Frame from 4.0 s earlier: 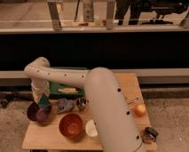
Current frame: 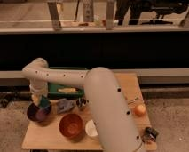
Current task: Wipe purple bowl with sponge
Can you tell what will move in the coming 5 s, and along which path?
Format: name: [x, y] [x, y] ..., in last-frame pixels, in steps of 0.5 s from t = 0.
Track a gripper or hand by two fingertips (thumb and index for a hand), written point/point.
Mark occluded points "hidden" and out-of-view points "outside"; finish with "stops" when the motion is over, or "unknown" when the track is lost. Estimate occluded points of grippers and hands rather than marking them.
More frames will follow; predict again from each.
purple bowl: [39, 112] [40, 110] [42, 108] [45, 107] [45, 107] [46, 109] [47, 109] [47, 107] [47, 107] [47, 107] [47, 109]
green sponge: [43, 102] [41, 105] [40, 107] [40, 108] [43, 110] [49, 109] [50, 106] [46, 105] [41, 108] [42, 110] [50, 109]
human hand: outside outside outside [98, 4]/[95, 5] [93, 14]/[89, 15] [90, 23]/[86, 24] [89, 21]/[85, 22] [92, 19]/[89, 20] [93, 18]/[90, 20] [88, 21]/[84, 21] [73, 21]/[67, 21]
robot's right gripper: [42, 99]/[41, 100] [41, 102]/[40, 102] [38, 103]/[37, 104] [37, 105]/[36, 106] [41, 106]/[40, 107] [48, 105]/[47, 106] [49, 101]/[48, 102] [45, 99]/[44, 100] [38, 103]/[38, 104] [40, 107]/[40, 108] [50, 106]/[50, 107]

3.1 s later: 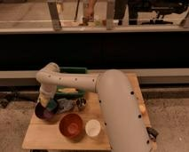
purple bowl: [47, 109] [47, 106] [47, 107] [47, 108] [48, 108] [50, 105] [48, 105] [47, 110] [48, 119] [53, 111] [52, 109]
green sponge: [50, 105] [45, 105] [41, 109] [44, 110] [50, 108] [51, 103] [44, 109] [41, 114] [53, 111] [49, 106] [46, 108]
grey cloth: [65, 106] [65, 106] [65, 106] [65, 105] [66, 105] [67, 105] [67, 105] [67, 105] [66, 105] [68, 104] [68, 104]
human hand: [89, 20]/[85, 21] [93, 18]/[90, 20] [93, 19]/[90, 20] [84, 21]/[79, 21] [74, 22]/[69, 22] [78, 25]/[74, 25] [81, 23]/[76, 24] outside outside outside outside
robot's right gripper: [48, 100]/[48, 101] [43, 100]/[43, 101] [38, 105]/[37, 106] [42, 107]/[41, 108] [53, 104]/[52, 105] [49, 100]/[48, 101] [42, 106]/[41, 107] [41, 111]/[40, 112] [52, 107]/[51, 108] [47, 102]/[46, 103] [39, 104]/[38, 105]

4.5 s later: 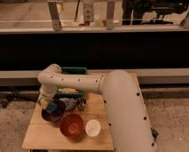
purple bowl: [53, 111] [52, 109] [52, 107] [50, 107] [49, 108] [49, 107] [50, 106] stops
green sponge: [49, 106] [46, 108] [42, 110] [46, 108] [51, 106] [49, 104] [45, 104] [41, 104] [41, 107] [44, 109] [45, 109]
robot's right gripper: [47, 102]/[46, 103] [39, 104]/[38, 105] [40, 107]/[39, 108] [49, 106]/[48, 107] [51, 102]/[51, 103] [48, 98]/[47, 99] [43, 99]/[43, 100] [39, 102]/[39, 103] [41, 105]/[41, 107] [44, 106]/[44, 107] [44, 106]/[44, 107]

